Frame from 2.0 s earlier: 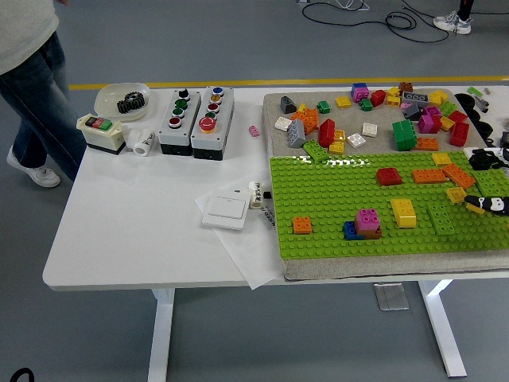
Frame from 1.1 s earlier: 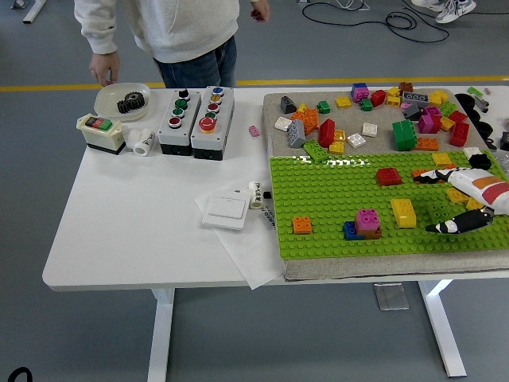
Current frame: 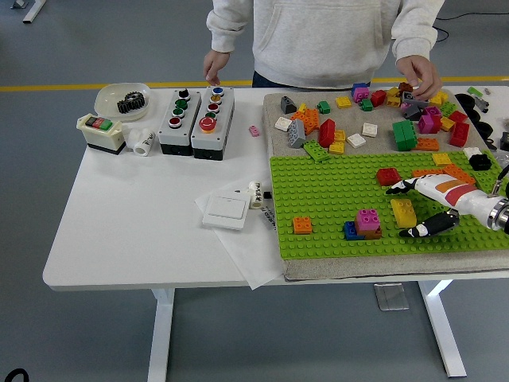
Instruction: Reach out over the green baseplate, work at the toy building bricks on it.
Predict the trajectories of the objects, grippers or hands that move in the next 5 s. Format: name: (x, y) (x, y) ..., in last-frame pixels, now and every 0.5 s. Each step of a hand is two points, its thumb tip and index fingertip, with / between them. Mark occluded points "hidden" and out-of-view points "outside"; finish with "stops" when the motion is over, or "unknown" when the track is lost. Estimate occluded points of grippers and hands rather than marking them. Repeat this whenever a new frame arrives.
red toy brick: (389, 177) (389, 177) (389, 177) (389, 177) (389, 177) (389, 177) (389, 177) (389, 177) (389, 177) (389, 177) (393, 167)
white and black robot hand: (399, 234)/(386, 193) (402, 234)/(390, 193) (402, 230)/(393, 193) (401, 228)/(395, 197) (402, 225)/(398, 197) (401, 223)/(397, 196) (400, 224)/(398, 200) (402, 227)/(395, 191) (403, 228)/(393, 185) (406, 227)/(396, 182) (410, 231)/(401, 191)
human hand on the left: (208, 80)/(216, 84) (238, 86)/(224, 92) (237, 88)/(219, 92) (237, 88)/(219, 92) (237, 88)/(219, 92) (237, 89)/(219, 92) (237, 89)/(219, 92) (237, 90)/(219, 92) (246, 89)/(219, 93) (254, 89)/(219, 93) (254, 89)/(219, 94)
human hand on the right: (414, 85)/(415, 94) (382, 31)/(390, 47) (369, 48)/(392, 68) (366, 49)/(387, 67) (364, 54)/(387, 73) (367, 64)/(399, 76) (361, 80)/(390, 95) (358, 105)/(381, 126) (356, 123)/(372, 144) (368, 138)/(380, 154) (390, 148)/(399, 160)

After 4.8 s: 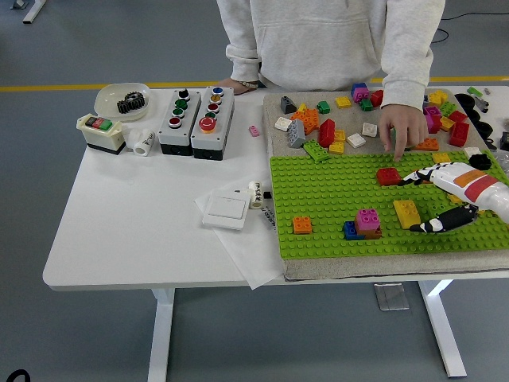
red toy brick: (389, 177) (398, 153) (391, 169) (391, 175) stops
white and black robot hand: (410, 228)/(398, 184) (411, 235)/(405, 201) (414, 240)/(409, 210) (413, 241)/(408, 213) (411, 241)/(406, 212) (410, 242)/(404, 212) (410, 242)/(402, 211) (408, 236)/(401, 205) (408, 213)/(404, 181) (403, 183)/(405, 148) (398, 184)/(400, 151)
human hand on the right: (387, 150)/(397, 161) (394, 146)/(402, 158) (390, 160)/(394, 176) (370, 143)/(376, 159) (373, 126)/(382, 136) (366, 74)/(372, 80) (346, 47)/(349, 59) (341, 121)/(354, 138) (344, 121)/(358, 139) (353, 130)/(374, 151) (348, 150)/(377, 171)

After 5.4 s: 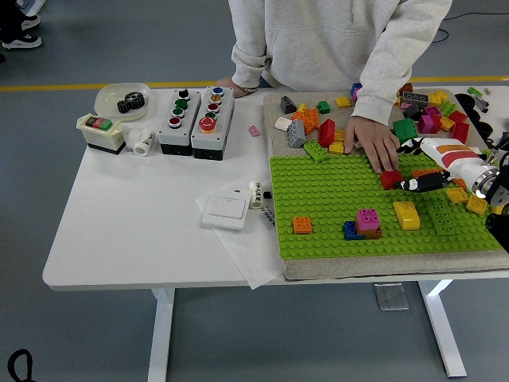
white and black robot hand: (394, 185)/(397, 151) (390, 191)/(392, 157) (388, 194)/(392, 165) (392, 194)/(396, 169) (390, 194)/(394, 172) (391, 195)/(396, 175) (393, 197)/(399, 178) (388, 196)/(394, 179) (386, 191)/(393, 176) (386, 184)/(392, 169) (394, 192)/(398, 176)
human hand on the right: (347, 153)/(379, 173) (344, 147)/(374, 168) (342, 136)/(367, 158) (345, 138)/(371, 160) (345, 151)/(375, 174) (343, 144)/(369, 168) (340, 133)/(362, 156) (340, 134)/(360, 157) (341, 135)/(360, 158) stops

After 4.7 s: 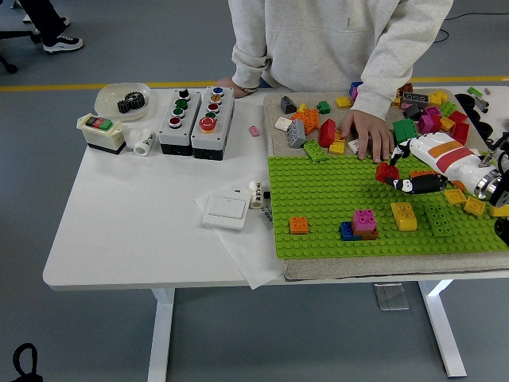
red toy brick: (387, 174) (401, 192) (407, 202) (409, 207) stops
white and black robot hand: (386, 181)/(391, 165) (400, 200)/(403, 183) (406, 210)/(409, 193) (408, 214)/(411, 197) (407, 216)/(410, 198) (408, 217)/(411, 199) (410, 217)/(409, 197) (412, 217)/(408, 193) (412, 225)/(400, 187) (412, 223)/(403, 183) (411, 229)/(403, 191)

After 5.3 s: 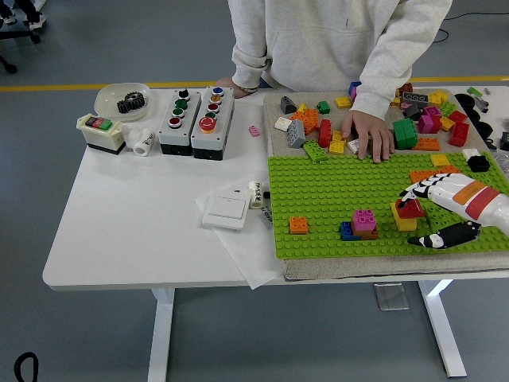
white and black robot hand: (407, 240)/(399, 207) (408, 245)/(399, 212) (411, 244)/(405, 213) (412, 248)/(407, 219) (412, 249)/(406, 220) (414, 247)/(409, 218) (415, 247)/(411, 218) (416, 248)/(411, 219) (416, 249)/(411, 221) (415, 250)/(410, 221) (414, 245)/(410, 216)
human hand on the left: (252, 92)/(219, 94) (252, 92)/(219, 94) (252, 92)/(219, 94) (252, 92)/(219, 94) (252, 92)/(219, 94) (253, 91)/(219, 94) (253, 91)/(219, 94) (253, 91)/(219, 94) (240, 89)/(213, 91) (191, 60)/(177, 63) outside
human hand on the right: (344, 137)/(361, 158) (344, 137)/(361, 158) (344, 137)/(361, 159) (344, 137)/(361, 159) (345, 137)/(361, 159) (345, 136)/(361, 159) (345, 134)/(361, 159) (342, 132)/(361, 159) (346, 123)/(363, 155) (269, 55)/(279, 74) (88, 21)/(91, 31)

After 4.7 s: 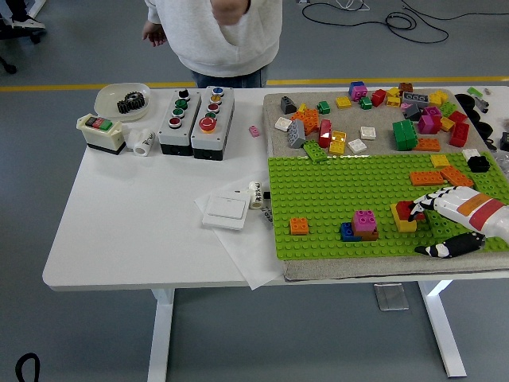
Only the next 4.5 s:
white and black robot hand: (414, 250)/(410, 220) (414, 242)/(410, 213) (428, 191)/(425, 166) (453, 146)/(450, 127) (496, 117)/(497, 104) outside outside outside outside outside
human hand on the right: (216, 12)/(222, 22) (2, 28)/(4, 37) outside outside outside outside outside outside outside outside

